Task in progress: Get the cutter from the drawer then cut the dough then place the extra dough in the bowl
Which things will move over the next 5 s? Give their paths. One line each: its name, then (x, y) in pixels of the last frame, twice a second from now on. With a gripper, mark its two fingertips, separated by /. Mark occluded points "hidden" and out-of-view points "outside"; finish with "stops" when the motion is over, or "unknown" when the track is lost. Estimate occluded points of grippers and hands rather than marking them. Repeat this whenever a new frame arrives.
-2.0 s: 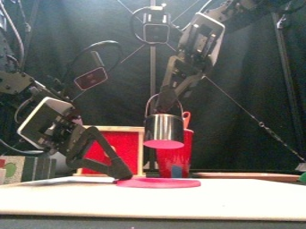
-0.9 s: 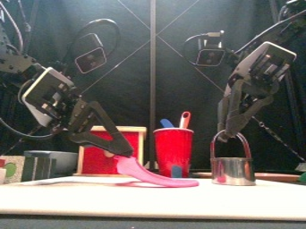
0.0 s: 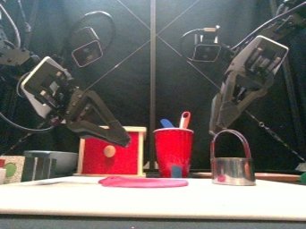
pink dough ring: (143, 182) (143, 182) (143, 182) (143, 182) (143, 182) (143, 182) (143, 182) (143, 182) (144, 183) (144, 183) (155, 160)
robot's left gripper: (128, 142)/(127, 138) (129, 136)/(135, 126) (131, 136)/(144, 119) (125, 136)/(139, 122) (131, 137)/(143, 129) (127, 156)/(142, 149) (118, 176)/(130, 172) (120, 177)/(133, 172) (120, 178)/(131, 174) (121, 178)/(127, 176) (139, 144)/(142, 141)
robot's right gripper: (216, 120)/(207, 132) (211, 118)/(203, 130) (213, 124)/(205, 135) (213, 126)/(205, 135) (212, 126)/(205, 136) (212, 126)/(204, 136) (212, 125)/(204, 135) (212, 125)/(204, 135) (212, 125)/(204, 135) (212, 126)/(204, 136) (212, 128)/(204, 138)

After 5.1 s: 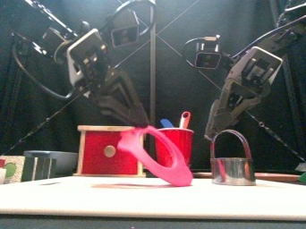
pink dough ring: (157, 155) (135, 111) (104, 88) (80, 106) (70, 123) (64, 138) (60, 148) (58, 147) (54, 146) (55, 146) (56, 141)
robot's left gripper: (146, 125)/(148, 120) (138, 80)/(141, 76) (103, 62)/(106, 57) (80, 86)/(83, 83) (67, 108)/(70, 108) (67, 123)/(70, 124) (66, 127)/(70, 129) (63, 126)/(69, 125) (55, 132)/(65, 125) (55, 132)/(67, 122) (55, 130)/(68, 120)
robot's right gripper: (212, 128)/(205, 138) (211, 128)/(204, 138) (210, 129)/(204, 139) (209, 131)/(203, 142) (208, 134)/(202, 144) (205, 137)/(199, 147) stops

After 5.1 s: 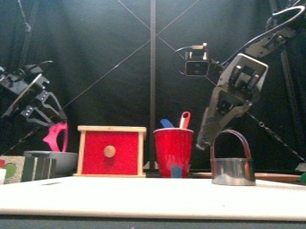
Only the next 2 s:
robot's left gripper: (56, 128)/(69, 117) (54, 130)/(68, 118) (65, 119)/(71, 110) (77, 95)/(70, 93) (88, 93)/(78, 89)
robot's right gripper: (203, 137)/(198, 147) (201, 138)/(197, 148) (199, 136)/(194, 146) (181, 113)/(176, 124) (173, 95)/(170, 107)

